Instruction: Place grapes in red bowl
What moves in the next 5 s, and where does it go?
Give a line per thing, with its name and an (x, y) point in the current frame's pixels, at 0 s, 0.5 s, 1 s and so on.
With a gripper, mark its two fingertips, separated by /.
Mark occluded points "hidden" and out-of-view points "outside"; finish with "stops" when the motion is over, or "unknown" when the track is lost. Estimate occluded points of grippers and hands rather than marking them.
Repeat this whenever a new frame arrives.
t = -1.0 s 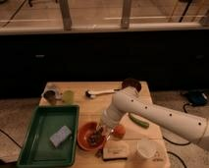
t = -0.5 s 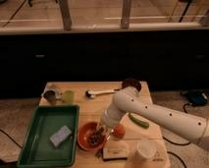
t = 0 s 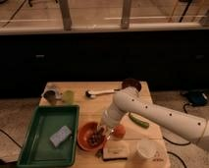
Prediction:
robot's right gripper: (103, 136)/(97, 130) (103, 135)/(98, 130) (104, 135)/(98, 130) (104, 135)/(98, 130) (104, 135)/(98, 130) (104, 135)/(98, 130) (104, 135)/(98, 130) (104, 135)/(98, 130) (107, 136)/(96, 128) (111, 138)/(92, 124) (112, 137)/(93, 123)

